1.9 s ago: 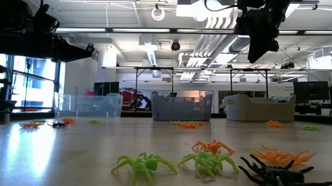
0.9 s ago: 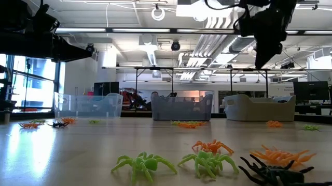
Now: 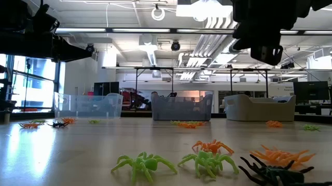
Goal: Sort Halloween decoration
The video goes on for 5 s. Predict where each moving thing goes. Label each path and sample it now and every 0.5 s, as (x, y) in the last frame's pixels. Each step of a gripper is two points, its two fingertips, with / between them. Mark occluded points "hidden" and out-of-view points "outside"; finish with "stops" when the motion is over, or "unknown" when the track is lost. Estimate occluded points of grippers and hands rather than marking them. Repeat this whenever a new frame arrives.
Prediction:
robot's right gripper: (236, 39)/(236, 48) (271, 34)/(264, 44) (249, 74)/(244, 79) (249, 80)/(245, 84) (254, 80)/(250, 85) (255, 83)/(251, 86) (257, 73)/(252, 80) (284, 15)/(272, 35) (285, 18)/(274, 38) outside/(253, 12) (255, 96)/(251, 112)

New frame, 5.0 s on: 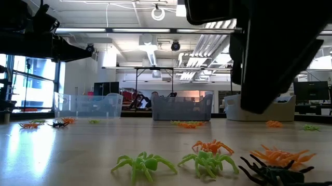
black toy spider: (283, 175) (285, 174) (295, 172) (302, 172) (306, 172) (311, 173) (315, 173) stops
orange toy spider: (282, 157) (282, 156) (283, 155) (284, 153) (285, 153) stops
robot's right gripper: (255, 96)/(251, 112) (276, 165)/(273, 173) (288, 180)/(284, 182) outside/(288, 185) (292, 185)/(289, 185) (292, 183)/(292, 183) (295, 138)/(295, 138) (312, 135)/(312, 135) outside (269, 124)/(269, 124) (212, 80)/(212, 96)

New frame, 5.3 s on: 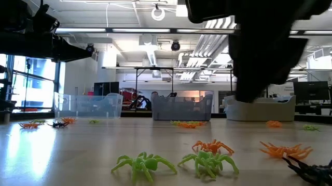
black toy spider: (315, 173) (310, 168) (288, 149) (274, 141) (298, 119) (271, 91) (250, 77) (243, 84) hidden hidden hidden
orange toy spider: (286, 151) (285, 151) (281, 149) (283, 143) (281, 150) stops
robot's right gripper: (260, 67)/(255, 102) outside (309, 176)/(298, 178) outside (308, 130)/(308, 130) (273, 87)/(273, 87) (251, 79)/(251, 79) (244, 86)/(244, 86) (252, 106)/(252, 106) (258, 115)/(260, 114) (253, 93)/(258, 92)

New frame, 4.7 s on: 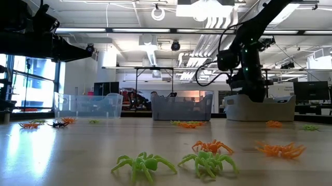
green toy spider: (311, 128) (311, 128) (311, 128) (311, 128) (311, 128) (311, 128) (311, 128) (311, 127) (310, 127) (297, 114) (241, 68)
robot's right gripper: (254, 109)/(258, 108) (251, 81)/(255, 82) (206, 13)/(208, 26) (157, 18)/(160, 33) (214, 64)/(217, 72) (299, 85)/(303, 85) (309, 109)/(313, 107) (310, 132)/(315, 131) (311, 135)/(314, 134) (302, 119)/(302, 119) (238, 67)/(238, 67)

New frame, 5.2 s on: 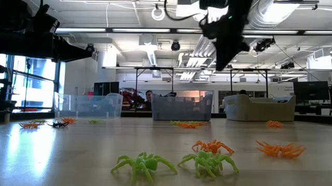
green toy spider: (219, 69) (192, 93) hidden hidden hidden hidden hidden hidden hidden hidden hidden
green toy spider: (177, 122) (177, 122) (177, 122) (177, 122) (177, 122) (177, 122) (177, 122) (179, 120) (185, 110) (186, 89) (186, 89)
robot's right gripper: (217, 71)/(217, 71) (191, 94)/(192, 94) (189, 96)/(194, 96) (188, 71)/(193, 72) (178, 102)/(184, 102) (173, 121)/(180, 122) (174, 124)/(179, 124) (177, 124)/(178, 124) (181, 106)/(182, 106) (184, 85)/(185, 86) (182, 87)/(183, 88)

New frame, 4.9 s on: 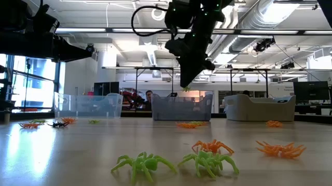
green toy spider: (195, 123) (195, 123) (195, 123) (195, 123) (195, 123) (195, 123) hidden hidden (183, 115) (186, 94) (189, 82)
robot's right gripper: (183, 87)/(183, 87) (185, 89)/(186, 89) (184, 89)/(190, 90) (189, 80)/(195, 81) (193, 109)/(199, 108) (191, 120)/(199, 120) (189, 126)/(196, 126) (191, 126)/(194, 126) (185, 115)/(188, 116) (185, 99)/(187, 100) (190, 79)/(192, 80)

